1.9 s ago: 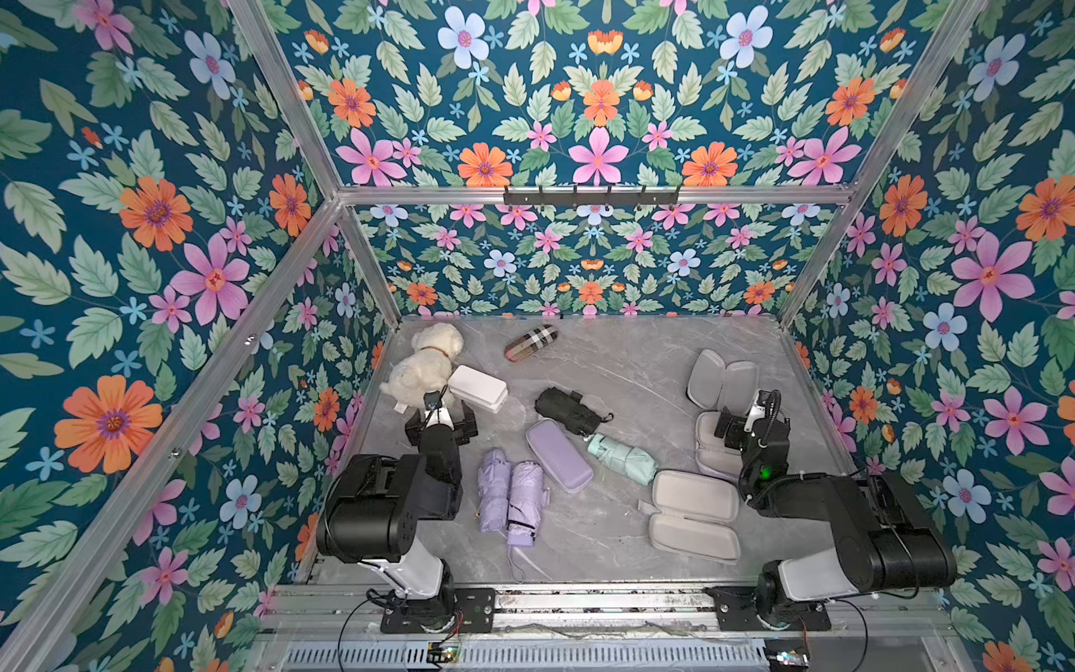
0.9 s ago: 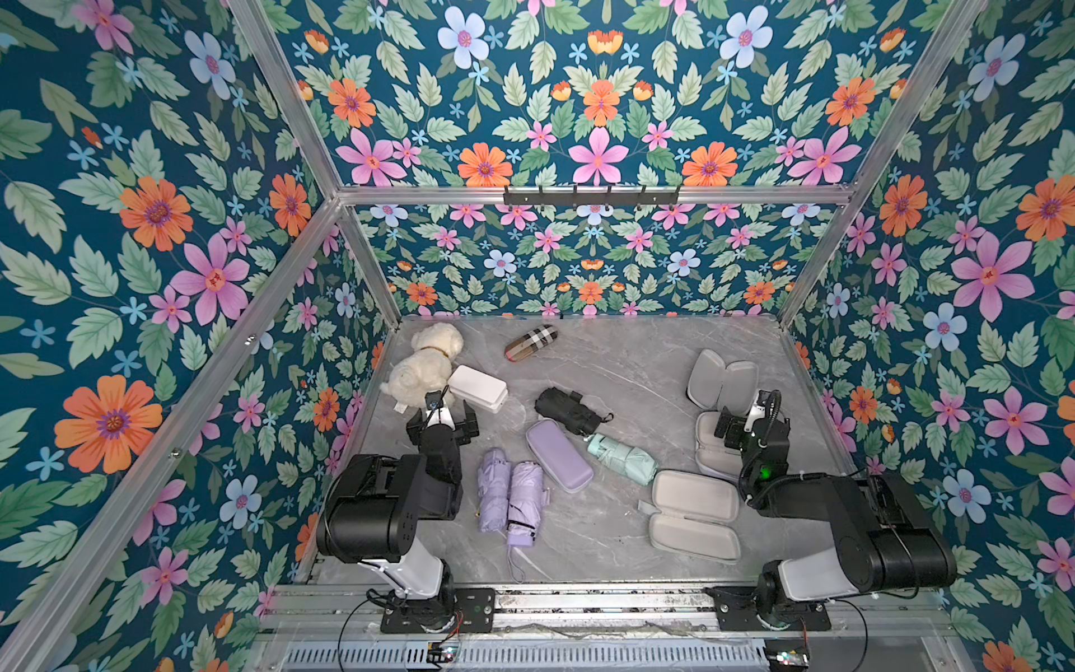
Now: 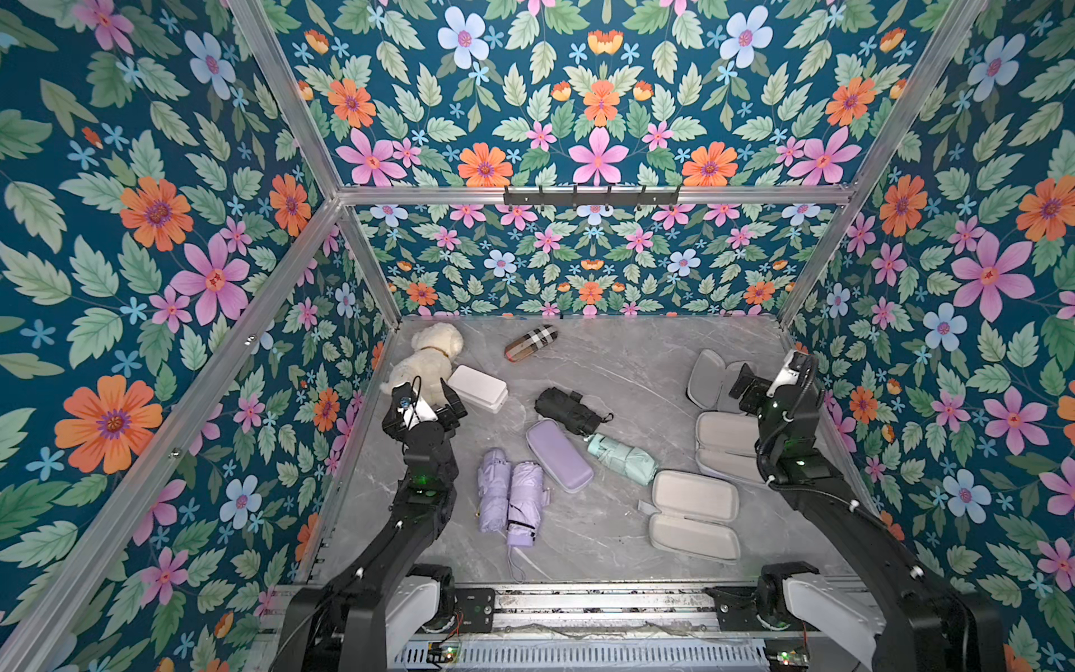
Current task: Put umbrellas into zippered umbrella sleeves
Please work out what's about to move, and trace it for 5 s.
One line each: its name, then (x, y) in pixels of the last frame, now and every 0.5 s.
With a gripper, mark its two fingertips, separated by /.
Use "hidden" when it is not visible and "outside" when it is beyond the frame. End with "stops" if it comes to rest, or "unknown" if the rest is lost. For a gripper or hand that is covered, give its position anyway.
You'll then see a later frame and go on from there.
lavender zippered umbrella sleeve: (559, 454) (559, 454) (560, 454) (561, 453) (561, 449) (544, 432) (502, 395) (474, 397) (479, 405) (535, 433) (592, 484)
lavender folded umbrella with black strap: (526, 502) (526, 502) (526, 502) (526, 502) (526, 502) (526, 502) (526, 502) (526, 502) (553, 496) (615, 458) (608, 432)
robot's left gripper: (396, 401)/(439, 382) (437, 404)/(468, 389) (462, 450)/(494, 434) (465, 464)/(497, 444) (500, 458)/(532, 442) (533, 447)/(546, 438) (491, 387)/(491, 387) (446, 399)/(447, 398) (447, 401)/(448, 401) (517, 430)/(518, 430) (583, 477)/(583, 477)
robot's right gripper: (744, 368)/(788, 383) (647, 424)/(678, 428) (565, 474)/(601, 456) (568, 473)/(586, 464) (575, 472)/(584, 473) (561, 452)/(566, 457) (555, 447)/(581, 464) (524, 474)/(560, 481) (518, 485)/(547, 487) (605, 441)/(619, 443) (609, 411)/(622, 411)

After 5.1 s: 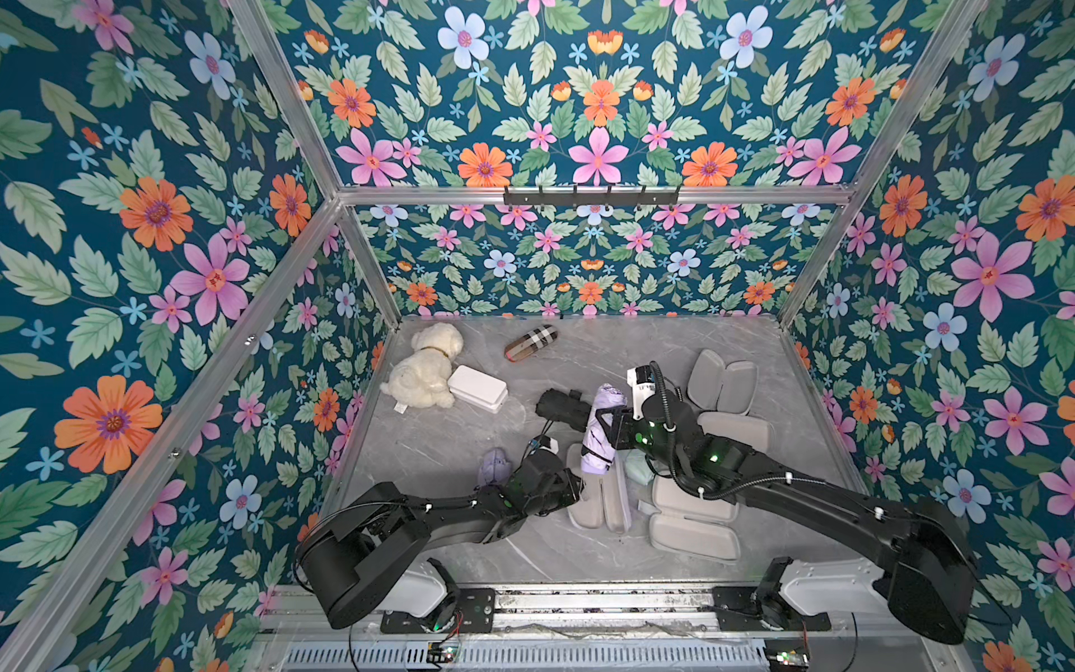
lavender zippered umbrella sleeve: (600, 494) (593, 499) (584, 504) (585, 498) (590, 508) (591, 509) (587, 511) (581, 512) (576, 511) (571, 512) (568, 514)
lavender folded umbrella with black strap: (601, 430) (584, 447) (570, 471) (580, 496) (576, 509) (575, 511) (571, 512) stops
robot's left gripper: (578, 484)/(582, 482) (558, 488)/(571, 483) (563, 501)/(564, 501) (557, 496)/(564, 492) (559, 496)/(559, 496) (548, 497)/(554, 494) (550, 496)/(551, 496) (539, 481)/(547, 477) (529, 499)/(555, 489) (547, 501)/(562, 494) (532, 501)/(554, 489)
robot's right gripper: (599, 412)/(612, 412) (578, 433)/(591, 431) (560, 455)/(574, 453) (576, 476)/(589, 471) (565, 493)/(578, 489) (561, 494)/(591, 485) (566, 500)/(579, 497) (561, 500)/(582, 494) (583, 491)/(619, 488) (549, 499)/(580, 501) (550, 501)/(578, 505)

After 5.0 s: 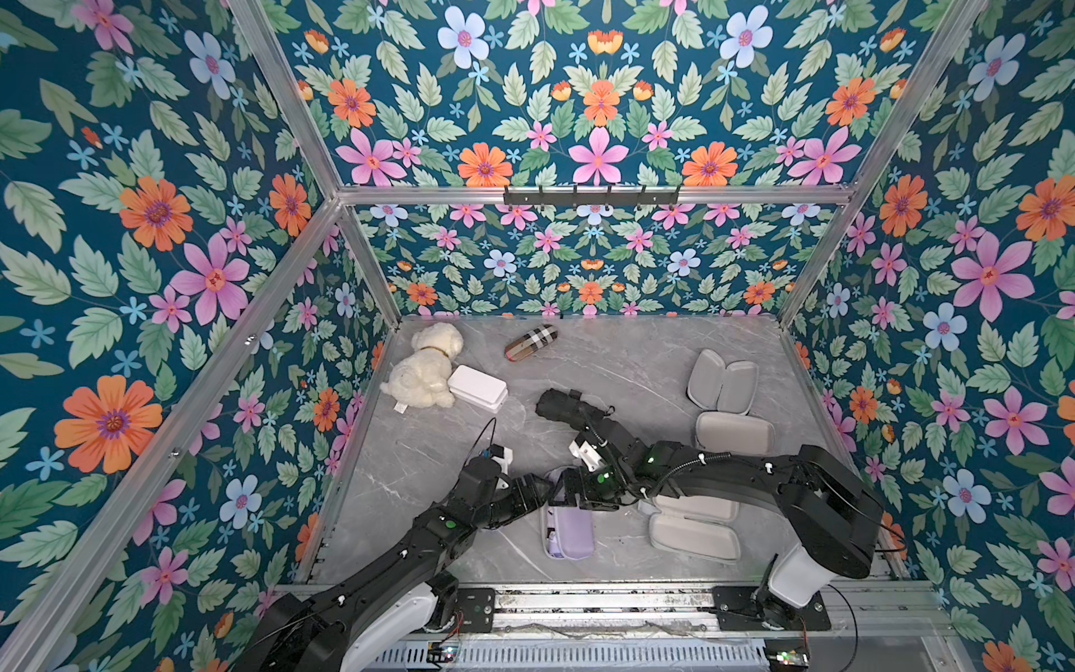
lavender zippered umbrella sleeve: (568, 514) (563, 514) (560, 513) (559, 509) (566, 506) (573, 491) (566, 472) (558, 448) (554, 433) stops
robot's left gripper: (532, 501)/(554, 489) (539, 506)/(560, 496) (542, 513)/(562, 503) (546, 514)/(559, 507) (556, 510)/(563, 506) (548, 487)/(564, 476) (554, 461)/(570, 453) (555, 416)/(561, 415) (562, 411)/(569, 414) (564, 415)/(570, 418) (553, 410)/(560, 412)
robot's right gripper: (550, 501)/(578, 505) (570, 484)/(590, 494) (570, 503)/(581, 508) (571, 494)/(590, 502) (566, 516)/(582, 519) (576, 504)/(580, 505) (572, 478)/(575, 479) (574, 458)/(582, 459) (577, 439)/(589, 424) (573, 434)/(579, 425) (565, 453)/(566, 452)

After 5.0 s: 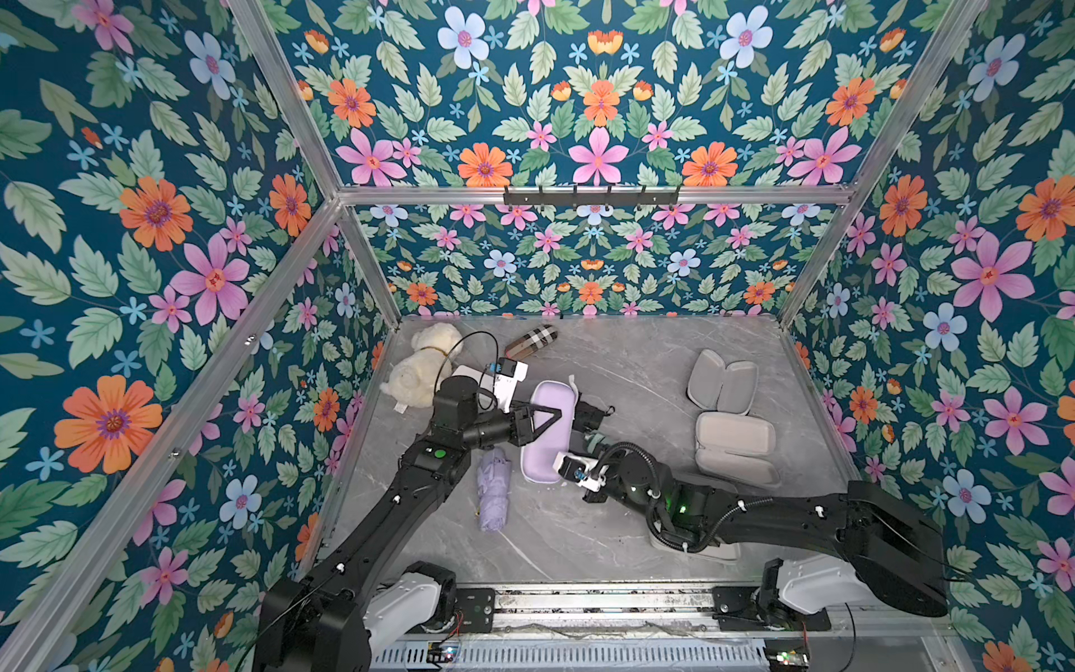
lavender zippered umbrella sleeve: (548, 432) (534, 428) (524, 421) (519, 413) (531, 408) (561, 398) (565, 418) (558, 420) (552, 412) (552, 416) (551, 421)
robot's left gripper: (553, 410)/(560, 412) (536, 409)/(542, 408) (503, 399)/(507, 395) (506, 396)/(511, 390) (519, 394)/(524, 388) (509, 391)/(529, 381) (538, 414)/(546, 409) (529, 398)/(534, 397) stops
robot's right gripper: (565, 453)/(566, 452) (550, 485)/(550, 485) (525, 479)/(535, 469) (555, 436)/(568, 441) (547, 417)/(553, 426) (583, 402)/(586, 406) (588, 427)/(589, 429) (617, 440)/(623, 445) (604, 451)/(614, 440) (589, 437)/(596, 428) (591, 437)/(592, 436)

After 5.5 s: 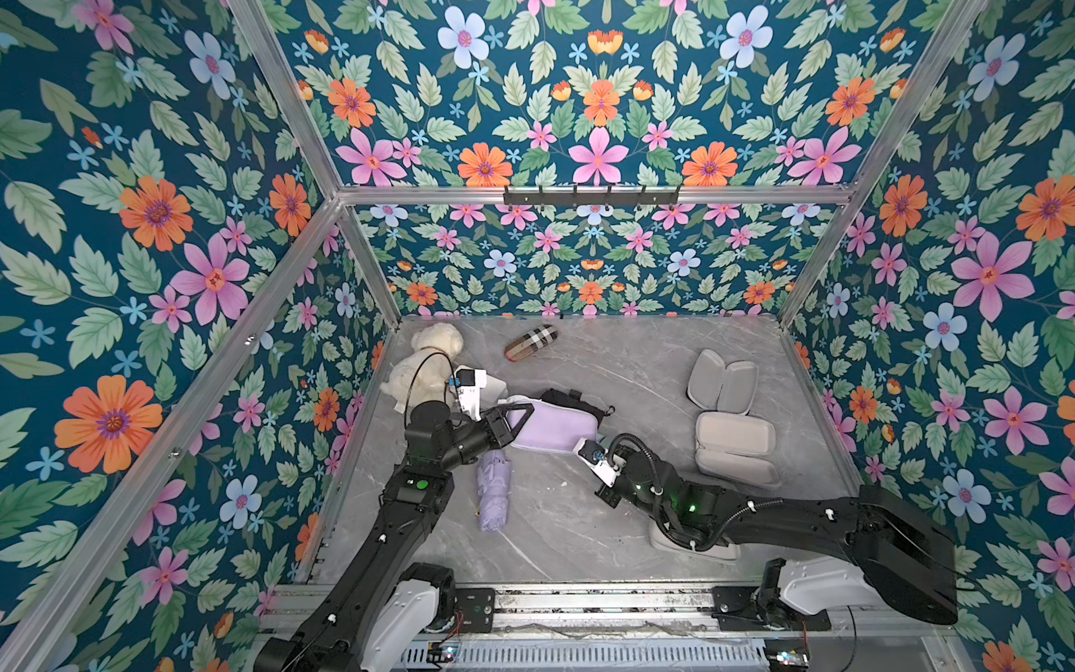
lavender zippered umbrella sleeve: (549, 427) (553, 420) (557, 416) (559, 414) (564, 420) (571, 432) (576, 443) (574, 456) (560, 442) (556, 429) (555, 427)
robot's left gripper: (525, 408)/(531, 406) (538, 415)/(543, 412) (519, 412)/(522, 408) (532, 415)/(536, 411) (527, 412)/(545, 405) (551, 420)/(569, 418) (545, 406)/(565, 404) (568, 427)/(583, 428) (567, 412)/(572, 411) (558, 394)/(564, 394) (558, 393)/(563, 394)
robot's right gripper: (583, 458)/(583, 457) (536, 455)/(536, 454) (563, 439)/(586, 439) (554, 415)/(563, 422) (586, 404)/(589, 406) (581, 446)/(583, 444) (574, 448)/(576, 447) (572, 458)/(574, 457) (588, 473)/(591, 471) (582, 478)/(593, 462) (571, 466)/(578, 453)

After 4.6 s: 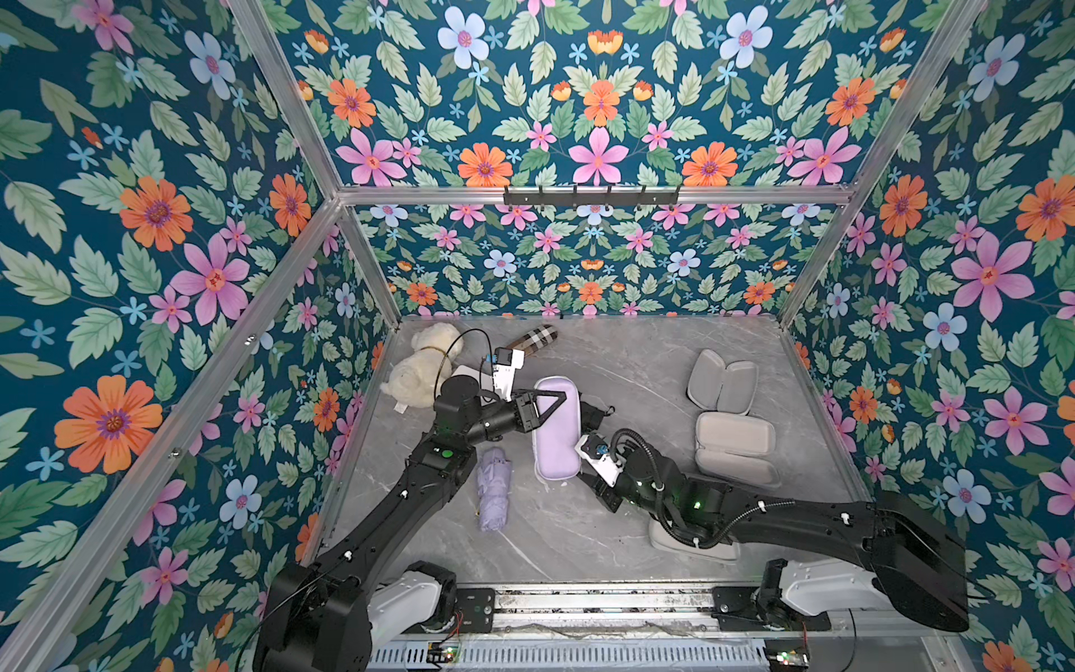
lavender zippered umbrella sleeve: (556, 428) (554, 427) (554, 432) (551, 429) (551, 430) (556, 430) (566, 428) (537, 436) (450, 459) (455, 467) (458, 468)
robot's left gripper: (559, 394)/(564, 395) (558, 394)/(564, 394) (559, 398)/(565, 398) (548, 400)/(554, 397) (545, 398)/(551, 395) (539, 402)/(544, 399) (564, 411)/(568, 410) (464, 389)/(496, 374) (408, 400)/(449, 383) (427, 396)/(467, 382) (521, 388)/(557, 390)
robot's right gripper: (576, 472)/(587, 456) (570, 466)/(577, 455) (574, 467)/(575, 466) (559, 483)/(559, 483) (534, 476)/(535, 476) (567, 457)/(584, 445) (565, 458)/(570, 457) (547, 448)/(551, 448) (450, 466)/(457, 468) (488, 460)/(509, 468) (664, 416)/(691, 427)

